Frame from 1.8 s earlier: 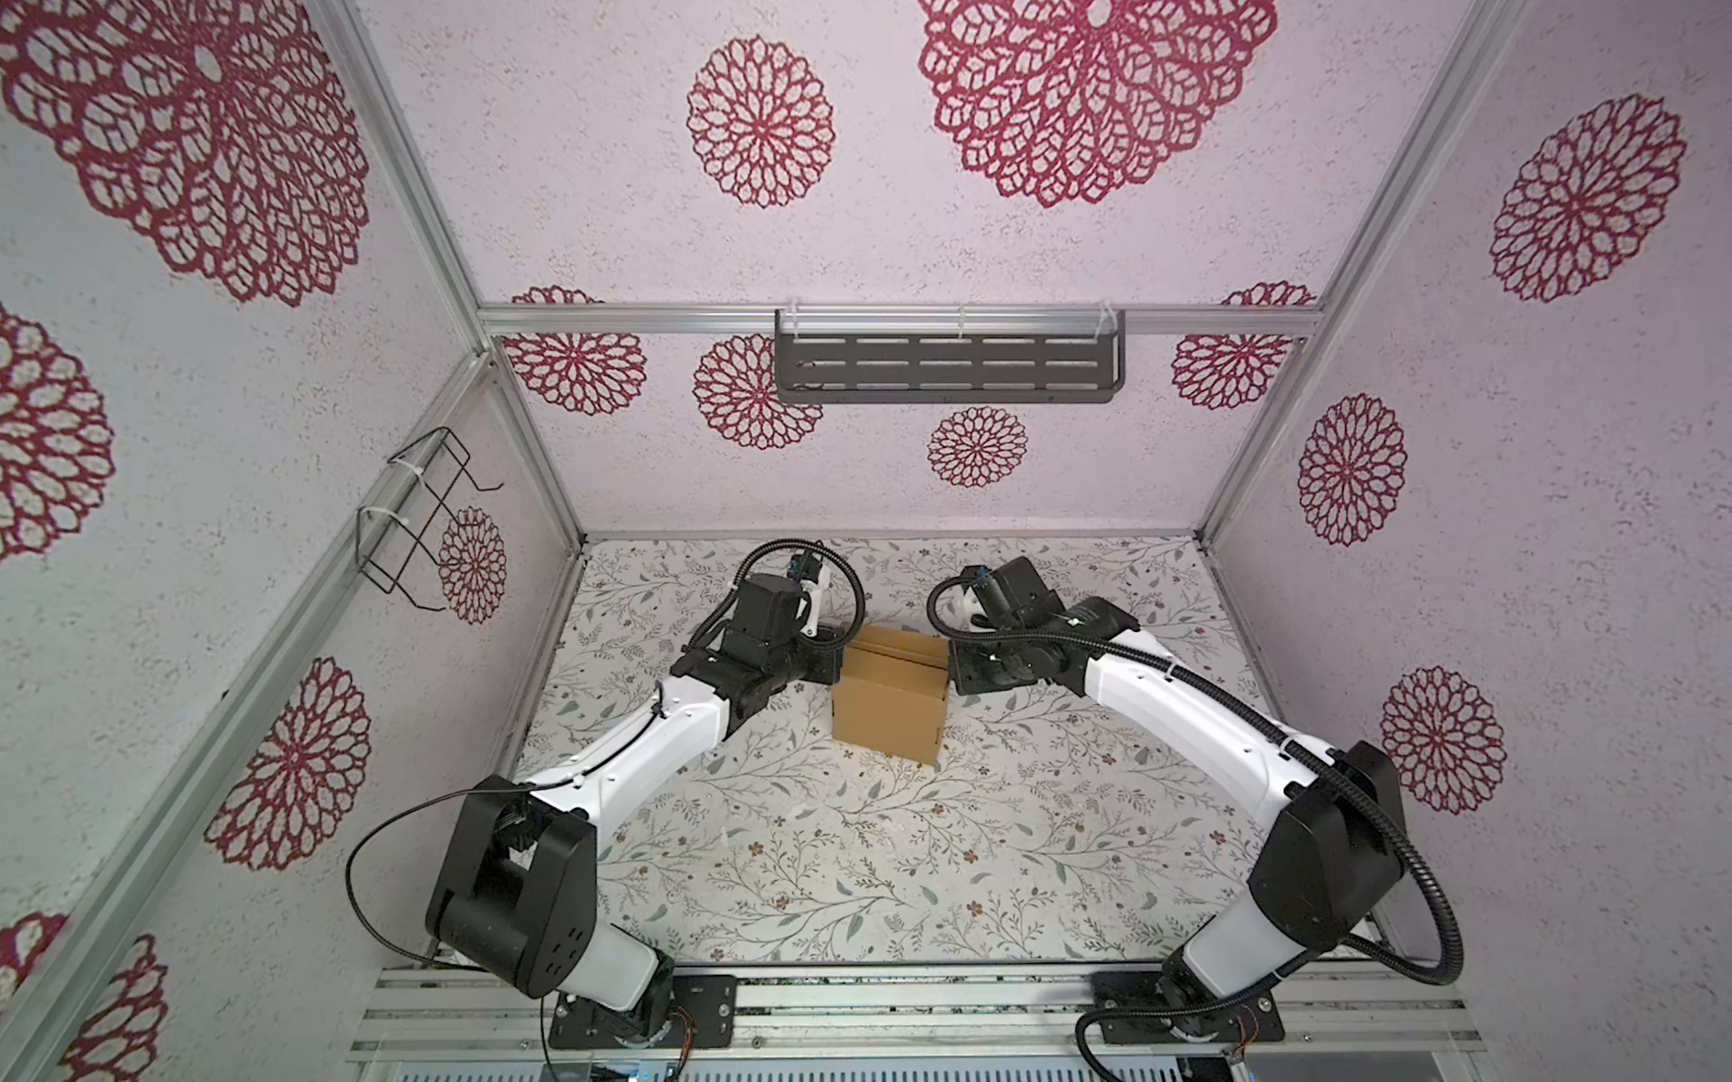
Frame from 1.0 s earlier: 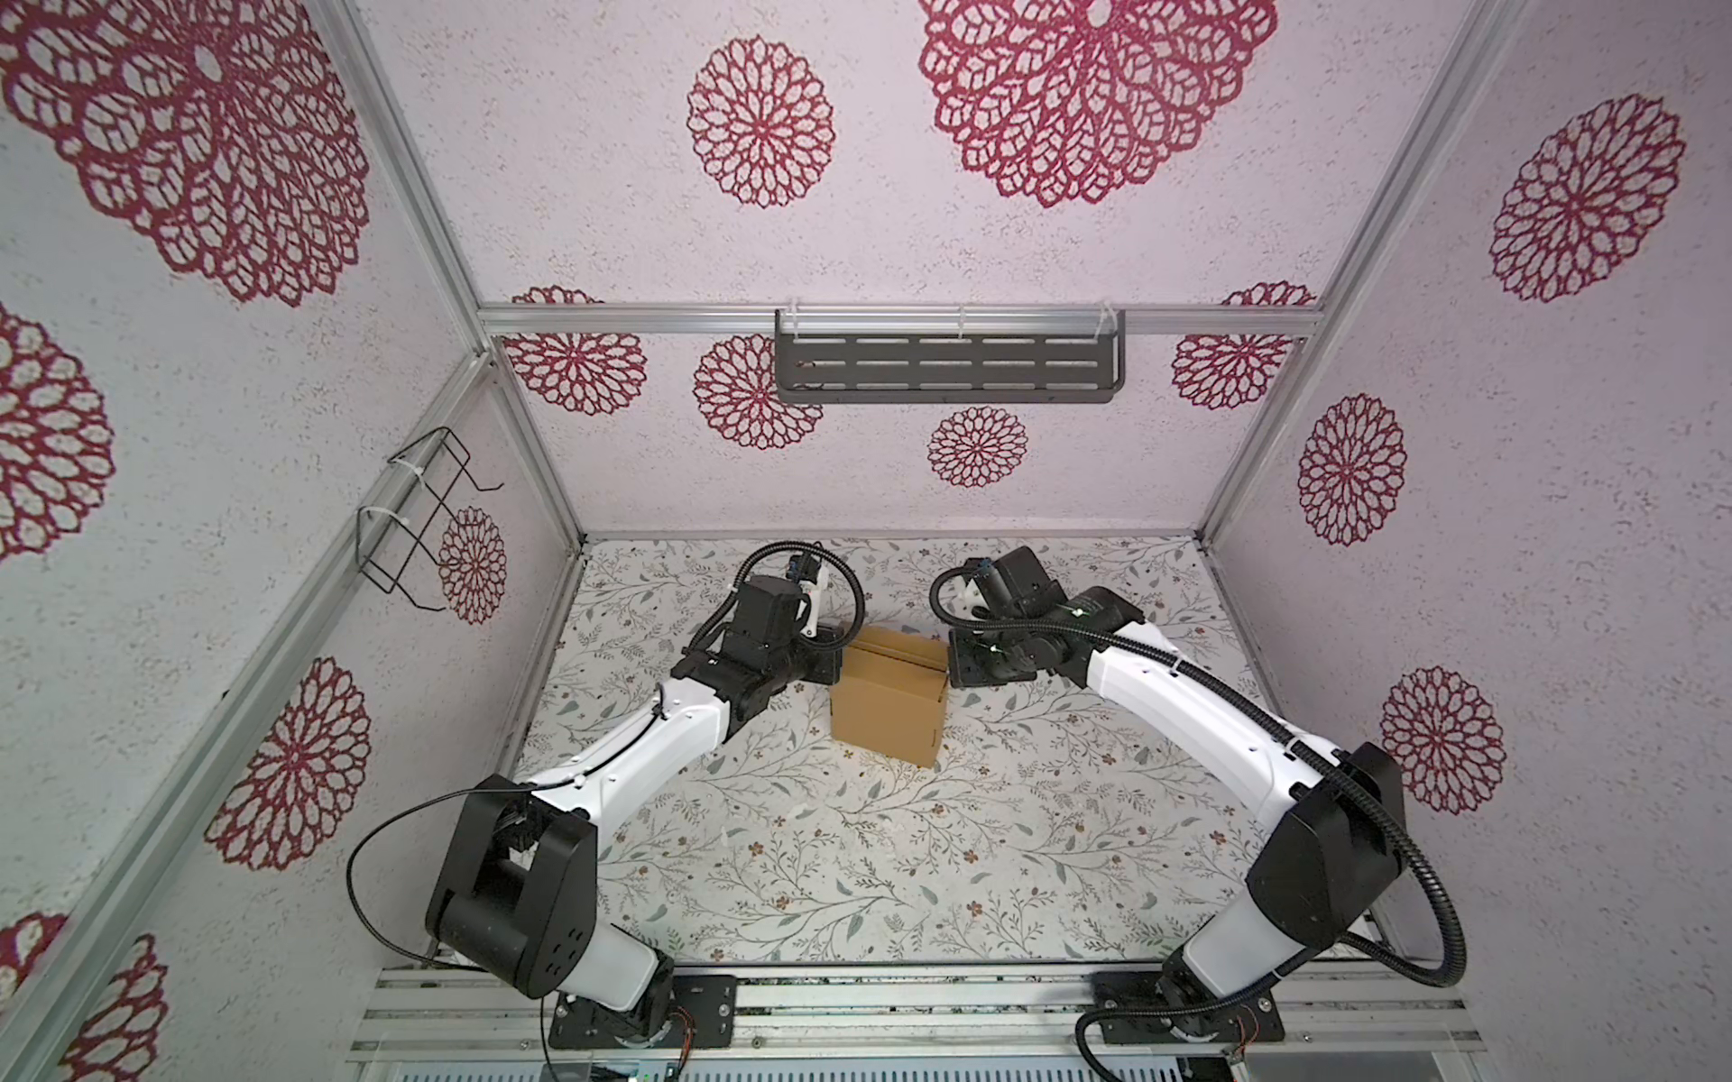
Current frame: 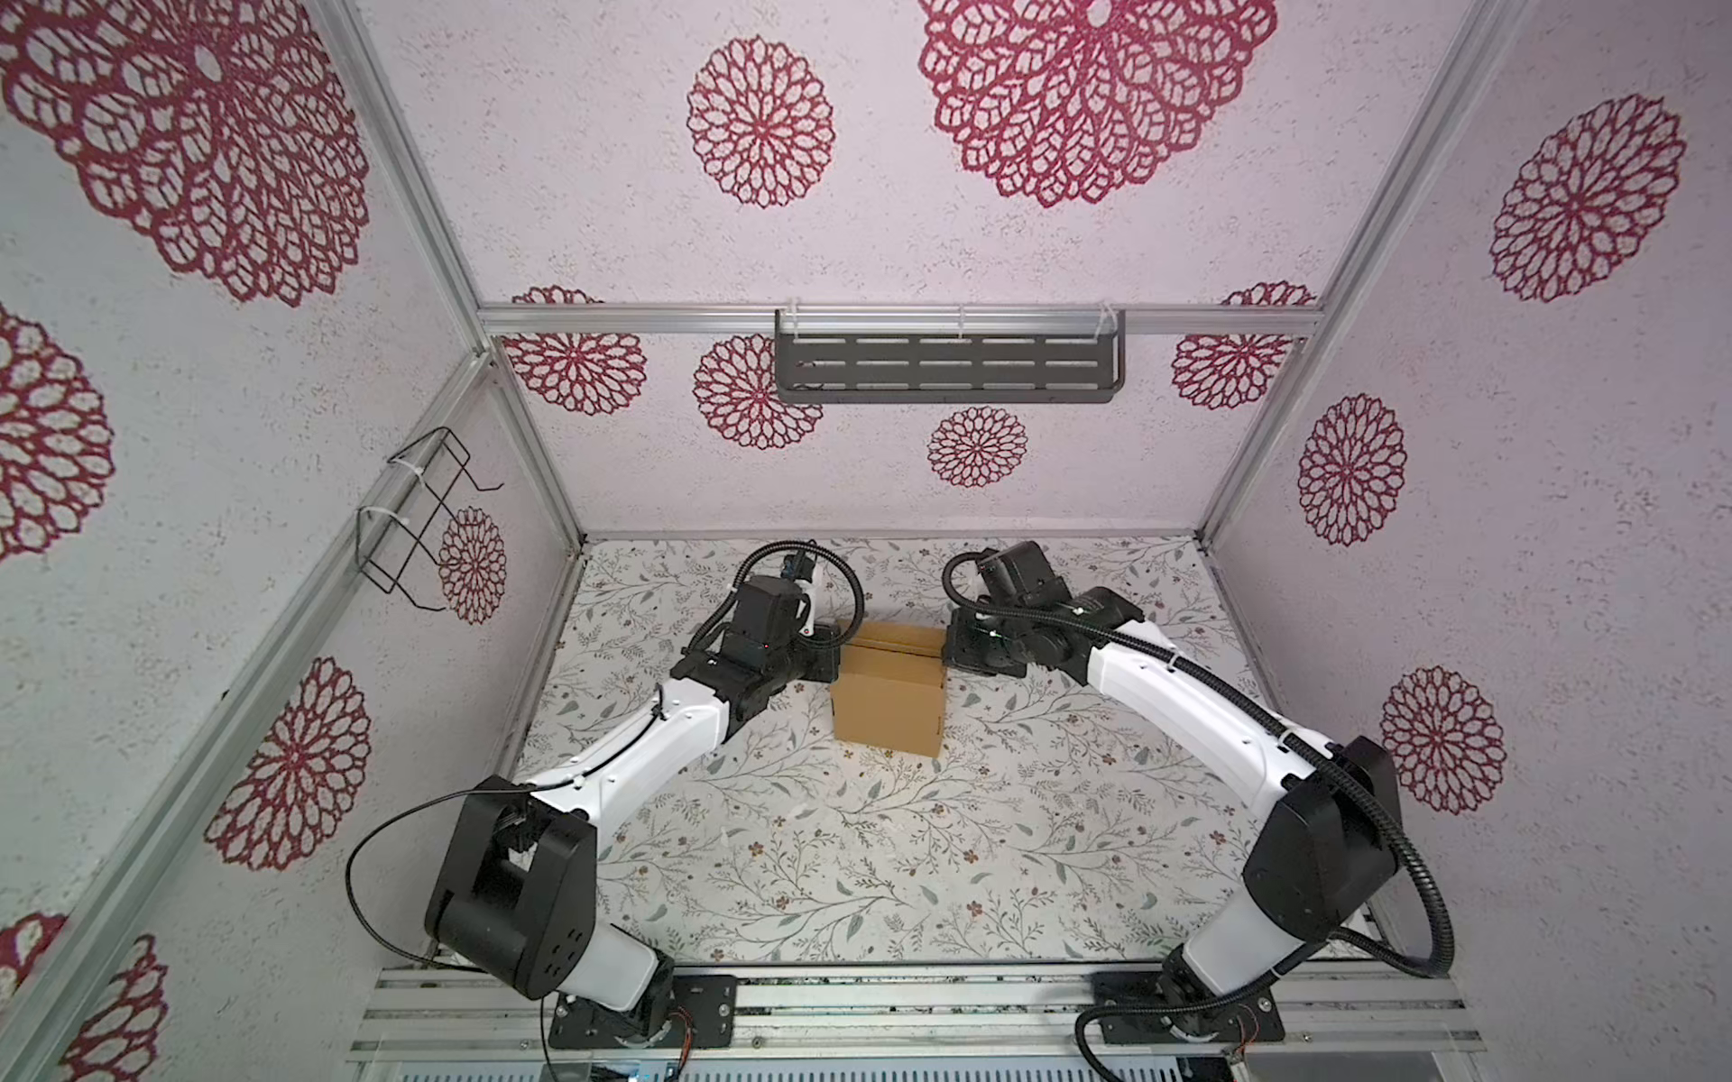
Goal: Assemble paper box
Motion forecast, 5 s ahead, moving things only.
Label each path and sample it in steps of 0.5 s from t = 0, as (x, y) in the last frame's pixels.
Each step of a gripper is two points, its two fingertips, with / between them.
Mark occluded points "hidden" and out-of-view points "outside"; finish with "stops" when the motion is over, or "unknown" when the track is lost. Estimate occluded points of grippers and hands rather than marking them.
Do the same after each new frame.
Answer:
brown cardboard box: (890, 687) (892, 689) (894, 692) (894, 697) (895, 701) (897, 705) (899, 708) (900, 710) (900, 716) (898, 724) (893, 730)
robot's right gripper: (943, 653)/(944, 653) (949, 661)/(950, 661) (949, 667)/(950, 668) (952, 674)/(953, 674) (953, 679)/(955, 679) (957, 689)/(960, 689) (955, 694)/(971, 695) (952, 613)/(965, 613) (909, 655)/(920, 654) (907, 672)/(918, 671) (904, 682)/(924, 680)

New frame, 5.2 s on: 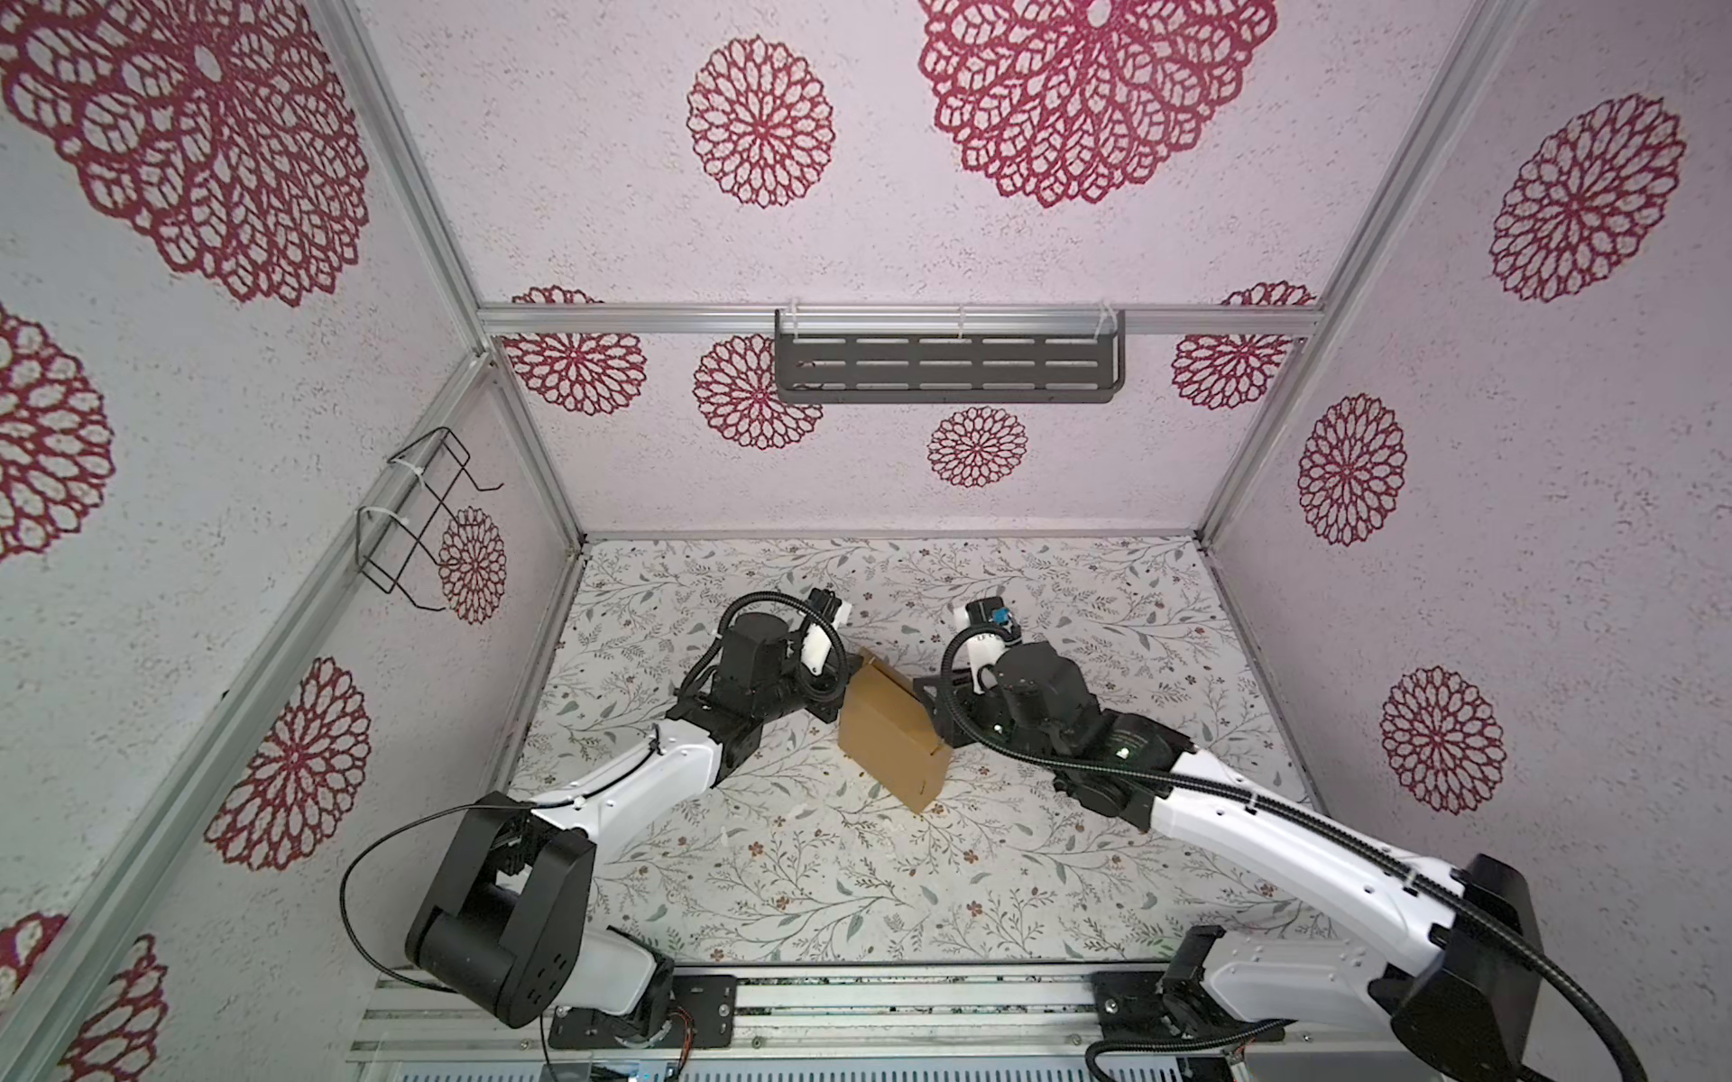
brown cardboard box: (896, 730) (896, 730) (893, 733) (888, 733) (883, 734) (872, 737) stops
robot's left gripper: (857, 666)/(858, 666) (858, 665)/(859, 666) (858, 664)/(860, 665) (854, 664)/(855, 664) (844, 670)/(852, 675) (829, 676)/(847, 685) (798, 684)/(825, 702) (812, 657)/(810, 732) (842, 657)/(818, 728) (840, 671)/(822, 729) (840, 673)/(825, 721)
robot's right gripper: (916, 683)/(945, 676) (939, 716)/(962, 704) (929, 721)/(942, 713) (919, 722)/(929, 715) (914, 725)/(925, 718) (910, 720)/(920, 714) (903, 715)/(914, 709) (901, 716)/(911, 709) stops

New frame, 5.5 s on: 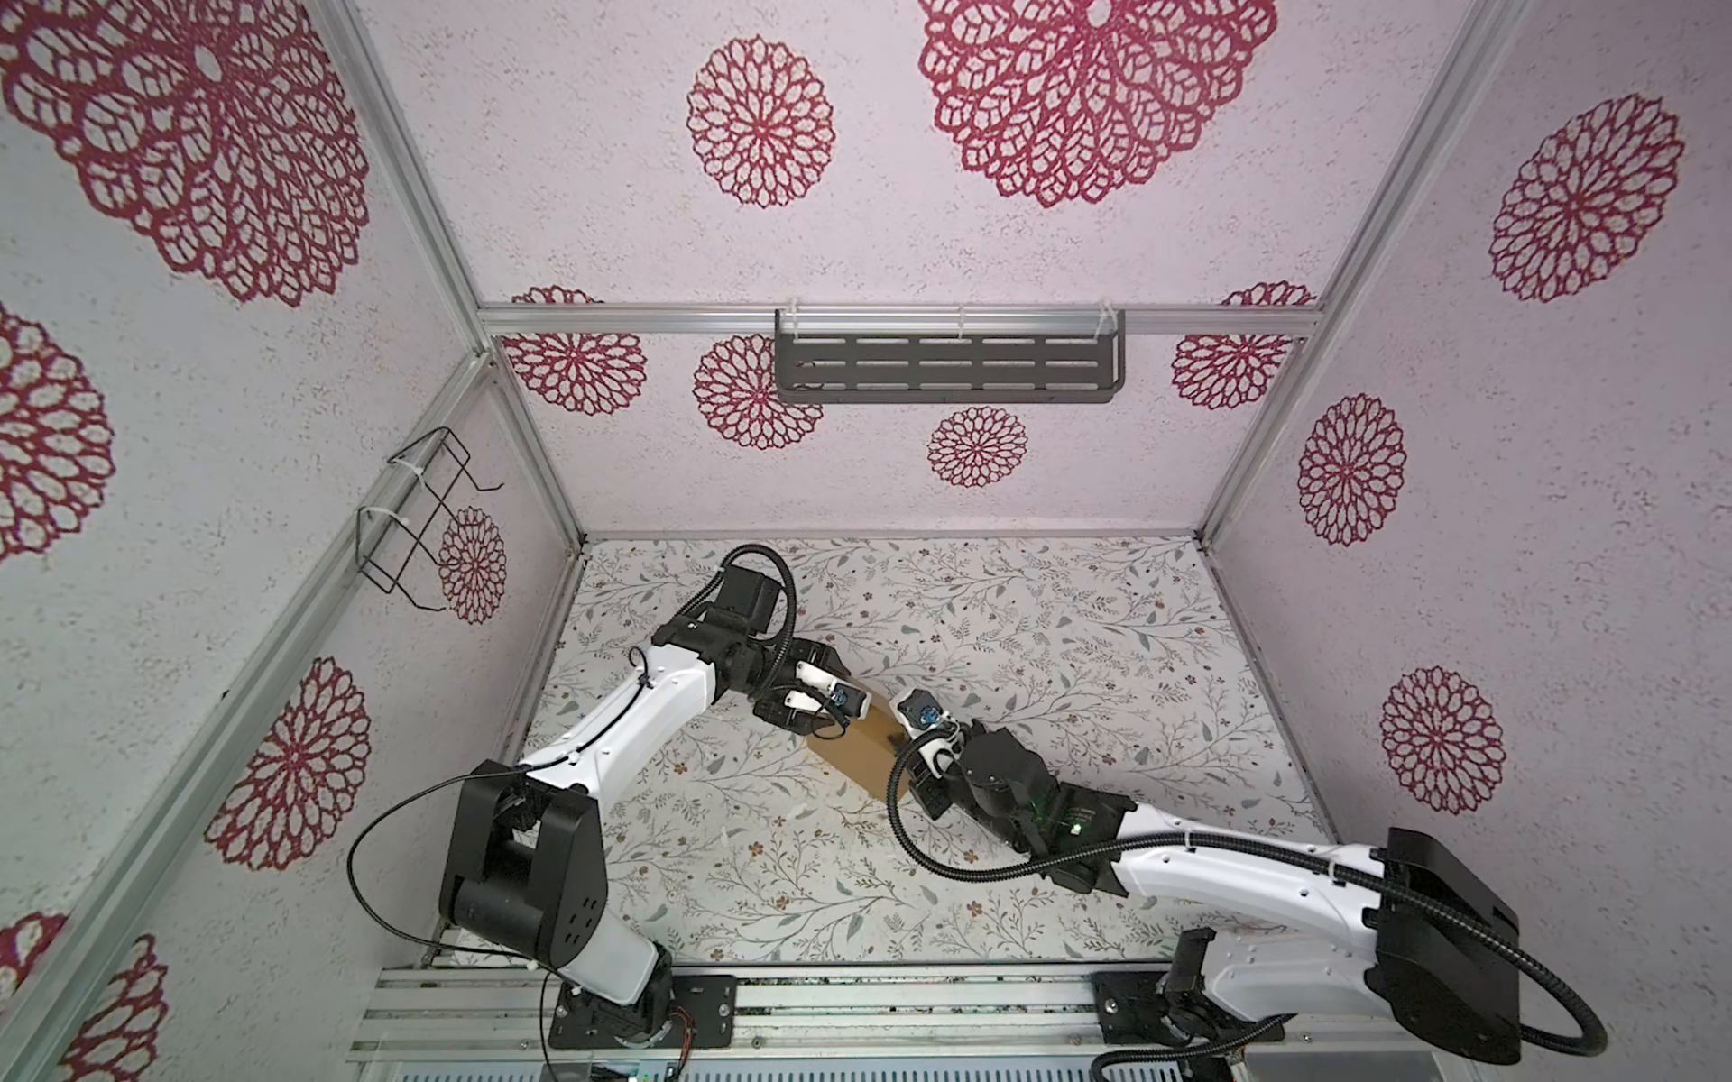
robot's left gripper: (845, 674)/(830, 720) (849, 669)/(834, 715) (850, 669)/(833, 716) (851, 670)/(835, 716) (849, 666)/(834, 712) (848, 661)/(833, 714) (775, 620)/(794, 680) (777, 613)/(815, 620) (787, 643)/(814, 641) (791, 651)/(811, 649) (792, 658)/(812, 656)
robot's right gripper: (890, 741)/(908, 723) (903, 698)/(912, 691) (883, 711)/(890, 705) (882, 718)/(888, 712) (871, 724)/(877, 719) stops

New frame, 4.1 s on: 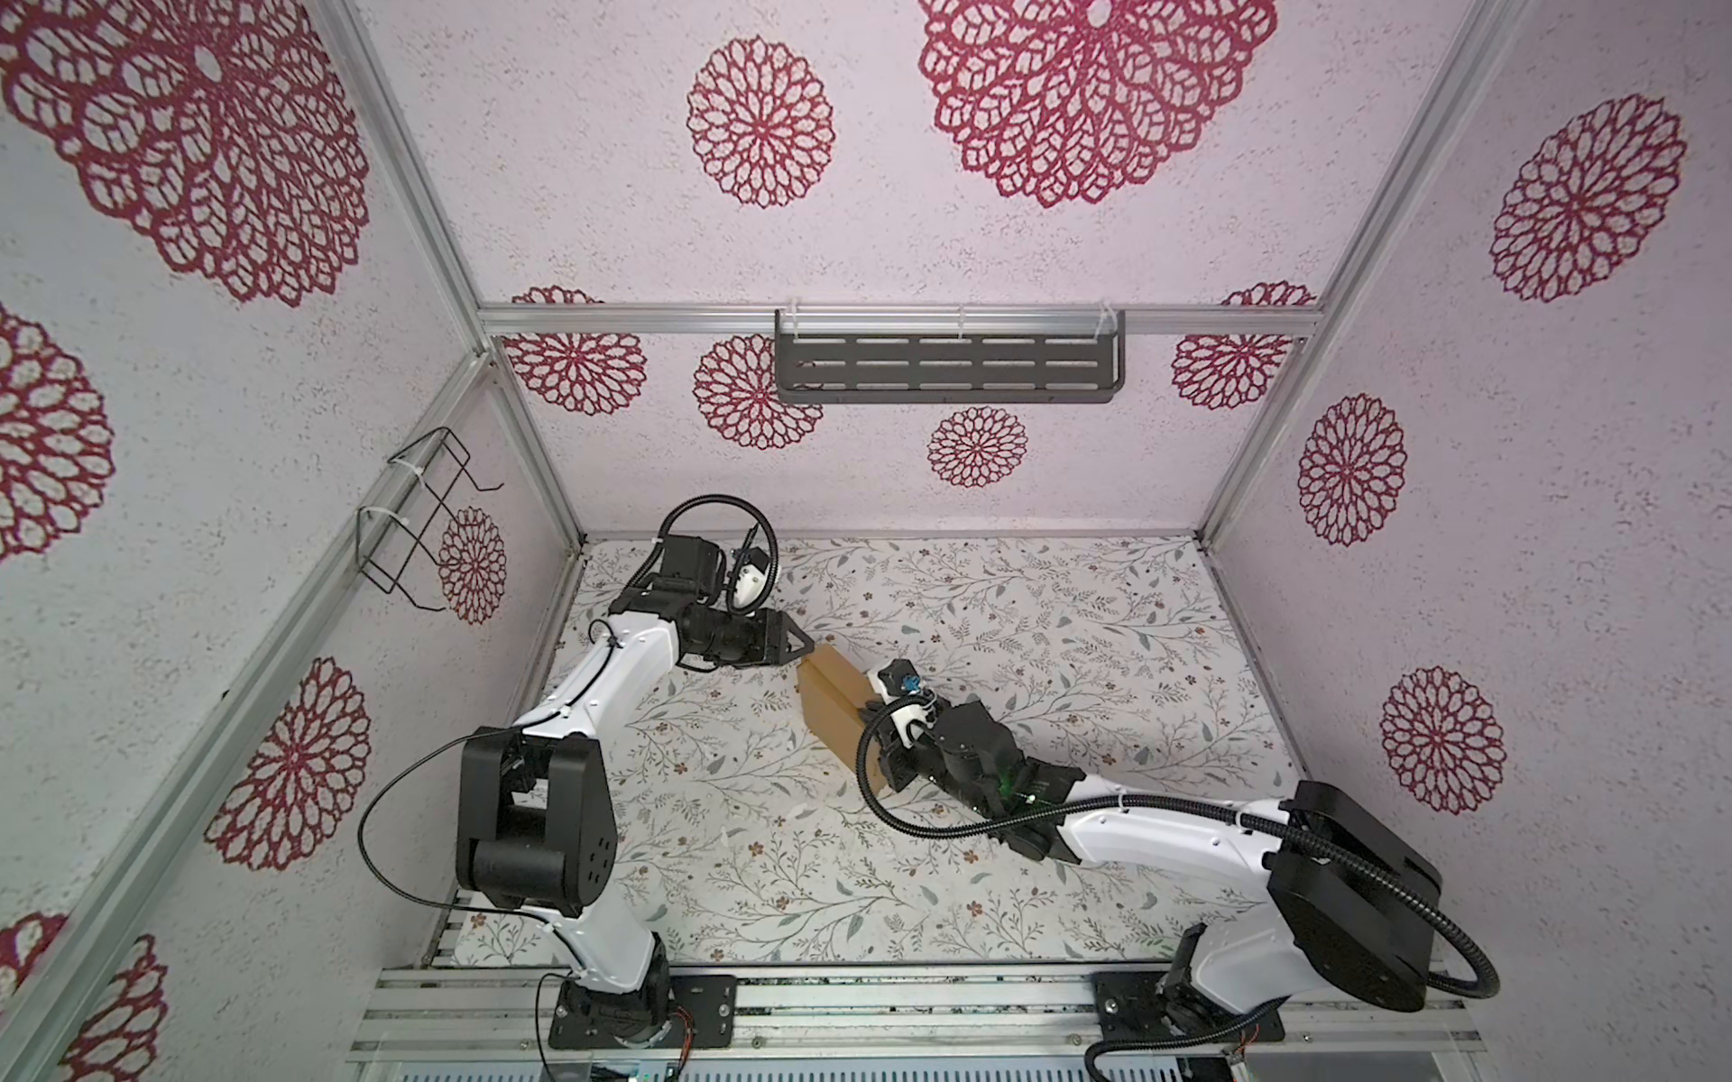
robot's left gripper: (789, 649)/(812, 647) (791, 652)/(811, 650) (792, 658)/(812, 656) (793, 657)/(814, 656) (791, 654)/(813, 652) (793, 654)/(816, 654) (792, 654)/(816, 654) (796, 655)/(820, 655) (759, 668)/(789, 669) (699, 714)/(740, 709) (747, 720)/(792, 755)
robot's right gripper: (863, 717)/(870, 711) (863, 718)/(870, 711) (860, 723)/(873, 712) (880, 728)/(889, 719) (883, 703)/(888, 699) (880, 714)/(881, 713) (876, 723)/(877, 722) (880, 723)/(881, 721) (839, 742)/(841, 741) (847, 807)/(851, 800) (885, 650)/(893, 645)

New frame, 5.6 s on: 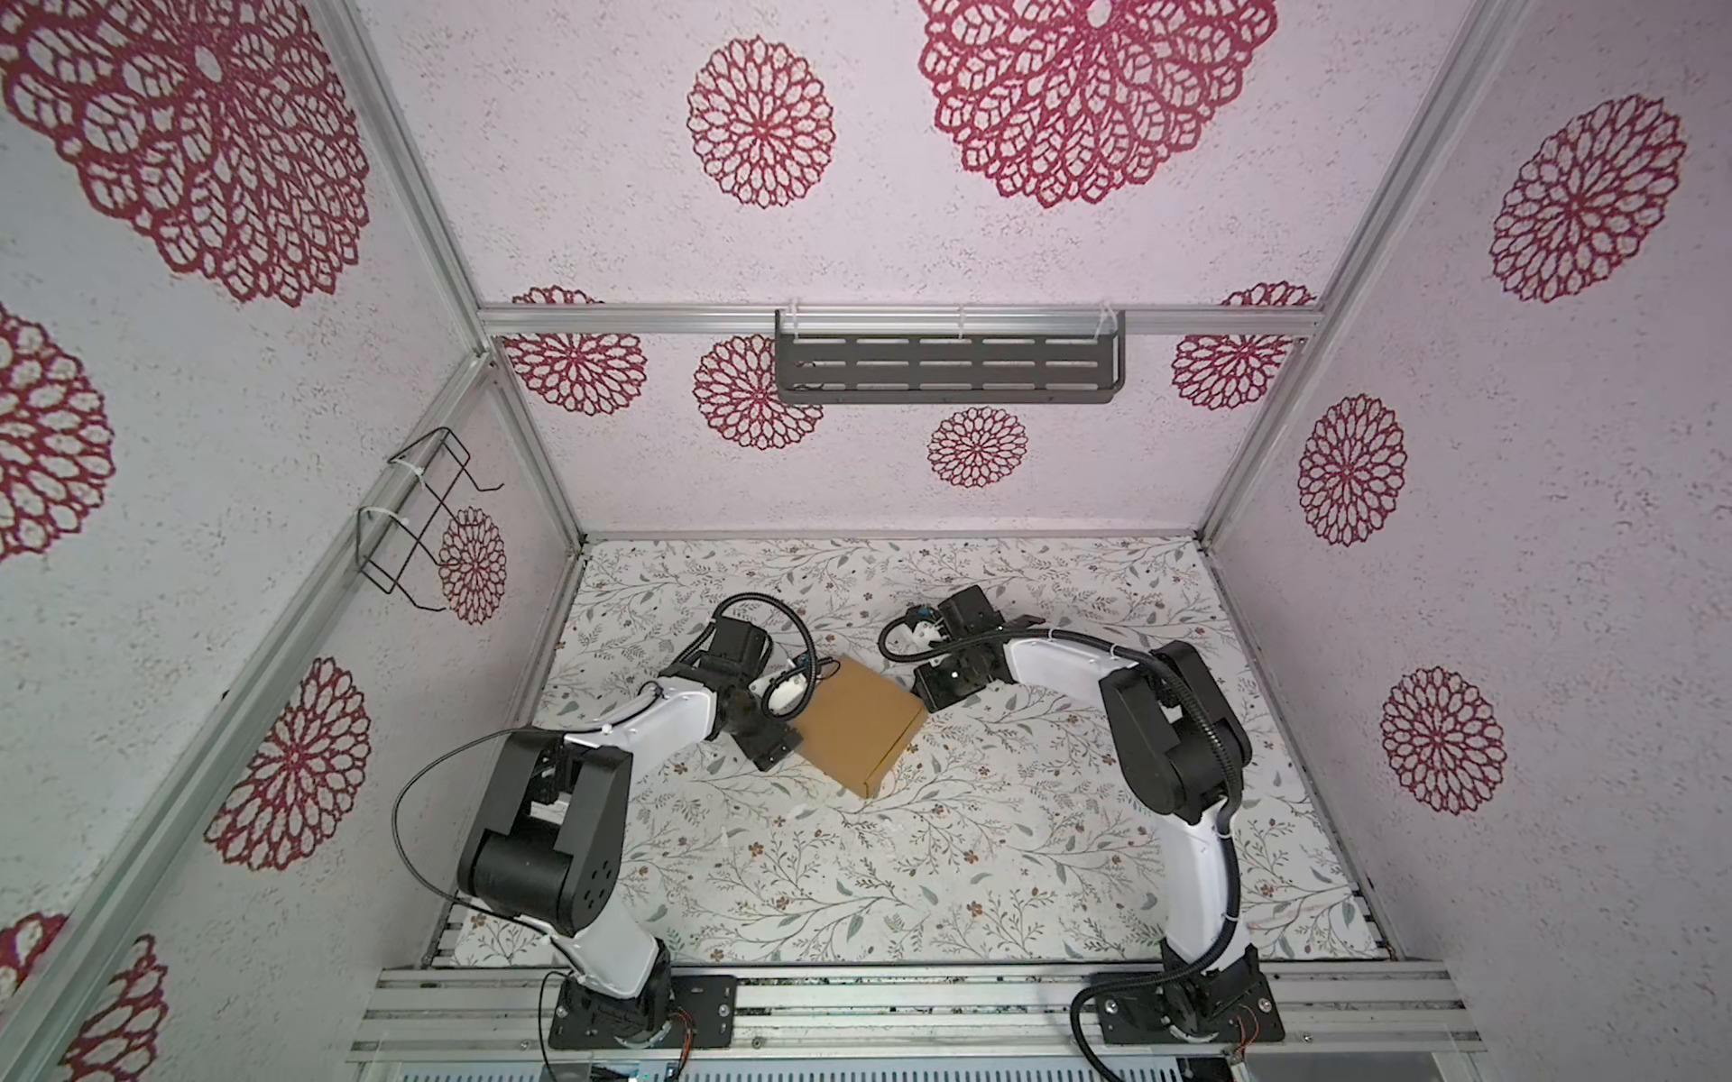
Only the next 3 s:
robot's left gripper: (757, 702)/(790, 747) (778, 662)/(811, 706) (761, 649)/(802, 692) (648, 651)/(710, 660) (633, 664)/(695, 664) (612, 667)/(677, 660) (609, 668)/(674, 658)
robot's right gripper: (914, 697)/(918, 695) (941, 730)/(946, 728) (928, 746)/(933, 744) (952, 732)/(970, 728) (1062, 680)/(1130, 678) (1120, 683)/(1189, 688) (1115, 692)/(1183, 699)

